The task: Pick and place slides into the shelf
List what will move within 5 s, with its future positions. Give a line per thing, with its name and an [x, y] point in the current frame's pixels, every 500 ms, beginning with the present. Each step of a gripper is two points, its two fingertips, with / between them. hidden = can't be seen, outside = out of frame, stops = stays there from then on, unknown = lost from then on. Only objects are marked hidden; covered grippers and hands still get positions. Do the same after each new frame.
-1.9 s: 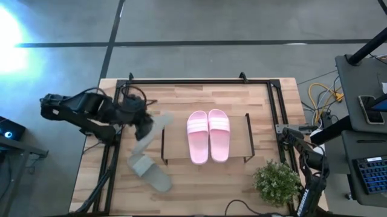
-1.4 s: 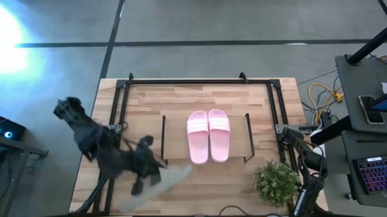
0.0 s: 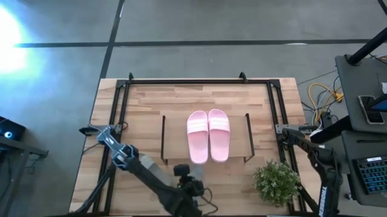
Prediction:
grey slide sandal: [192, 192] [194, 180] stops
grey slide sandal: [149, 172] [149, 172] [149, 172] [149, 172] [149, 172] [149, 172] [150, 172] [152, 178] [155, 191] [159, 204] [172, 212]
pink slide sandal: [198, 137] [198, 136] [197, 136] [196, 146] stops
robot's left gripper: [194, 178]/[194, 178] [196, 164]/[196, 166] [192, 169]/[194, 176] [175, 189]/[179, 197] [148, 196]/[151, 201] [136, 173]/[141, 177] [135, 171]/[143, 178] [137, 163]/[144, 170] [136, 162]/[139, 164] [139, 183]/[139, 183] outside

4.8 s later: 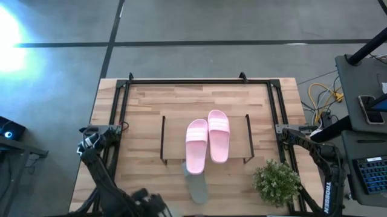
grey slide sandal: [161, 212] [189, 211] [214, 207] [218, 197] [221, 190] stops
robot's left gripper: [159, 216]/[159, 216] [197, 216]/[197, 216] [215, 193]/[215, 193] [220, 179]/[220, 180] [223, 180]/[224, 189] [217, 208]/outside [177, 192]/[180, 199] [182, 167]/[182, 167] [191, 151]/[191, 151] [192, 153]/[192, 153] [180, 164]/[180, 164]
robot's right gripper: outside outside outside outside outside outside outside outside [245, 212]/[245, 212] [249, 209]/[249, 209] [251, 205]/[251, 205]

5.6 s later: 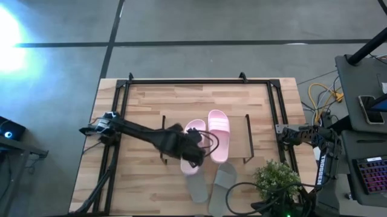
pink slide sandal: [193, 146] [193, 146] [193, 146] [193, 142] [194, 138] stops
robot's left gripper: [193, 143]/[193, 143] [185, 161]/[185, 161] [186, 188]/[186, 188] [194, 169]/[194, 169] [196, 174]/[196, 174] [179, 177]/[179, 177] [165, 147]/[165, 147] [163, 139]/[163, 139] [165, 140]/[165, 140] [181, 178]/[181, 178] [182, 195]/[182, 195]
robot's right gripper: [251, 205]/[251, 205] [252, 204]/[252, 204] [252, 204]/[252, 204] [252, 204]/[252, 204] [249, 201]/[249, 201] [241, 161]/[242, 161] [236, 134]/[236, 134] [235, 134]/[235, 134] [229, 132]/[229, 132] [245, 146]/[245, 146] [245, 178]/[245, 177]

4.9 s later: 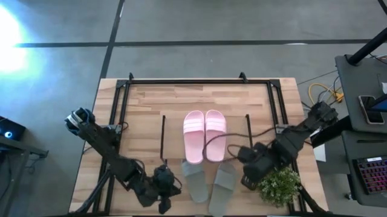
grey slide sandal: [195, 178] [195, 178] [194, 175] [193, 173] [193, 173] [193, 173] [193, 173] [193, 172] [195, 167] stops
grey slide sandal: [223, 189] [223, 189] [223, 189] [223, 189] [223, 189] [220, 183] [215, 173] [213, 169] stops
robot's left gripper: [181, 192]/[181, 192] [187, 196]/[187, 196] [188, 174]/[188, 174] [197, 178]/[197, 178] [184, 204]/[184, 204] [180, 205]/[180, 205] [181, 203]/[181, 203] [179, 198]/[179, 198] [187, 186]/[187, 186] [184, 194]/[184, 194] [187, 198]/[187, 198]
robot's right gripper: [245, 171]/[245, 171] [243, 193]/[243, 193] [234, 209]/[234, 209] [233, 208]/[233, 208] [231, 211]/[231, 211] [229, 204]/[229, 204] [223, 180]/[223, 180] [226, 178]/[226, 178] [229, 183]/[229, 183] [230, 181]/[231, 180] [224, 175]/[224, 175]

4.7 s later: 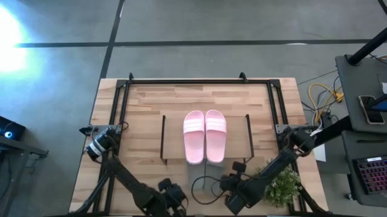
grey slide sandal: [196, 166] [194, 163] [193, 162] [193, 162] [193, 162] [193, 162] [193, 162] [193, 162] [194, 158] [194, 152] [194, 151]
grey slide sandal: [214, 169] [213, 167] [212, 166] [212, 166] [212, 165] [212, 155] [212, 152] stops
robot's left gripper: [186, 197]/[186, 197] [186, 198]/[186, 198] [187, 198]/[187, 198] [187, 202]/[187, 202] [186, 206]/[186, 206] [186, 206]/[186, 206] [196, 195]/[197, 195] [198, 197]/[198, 197] [197, 188]/[197, 189] [198, 175]/[198, 175] outside
robot's right gripper: [228, 179]/[228, 179] [222, 171]/[222, 171] [231, 186]/[231, 186] [220, 206]/[220, 206] [213, 195]/[213, 195] [212, 178]/[212, 178] [211, 199]/[211, 199] [210, 207]/[210, 207] [223, 208]/[223, 208] [227, 201]/[227, 201] [226, 194]/[226, 194]

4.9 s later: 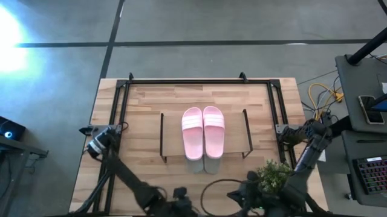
robot's left gripper: [198, 214]/[198, 214] outside [179, 215]/[179, 215] [178, 214]/[178, 214] [180, 213]/[180, 213] [193, 197]/[193, 197] [192, 174]/[192, 174] [198, 171]/[198, 171] stops
robot's right gripper: [228, 196]/[228, 196] [220, 196]/[220, 196] [210, 181]/[210, 181] [210, 175]/[210, 175] [210, 169]/[210, 169] [218, 188]/[218, 188] [234, 188]/[234, 188] [239, 185]/[239, 184] stops

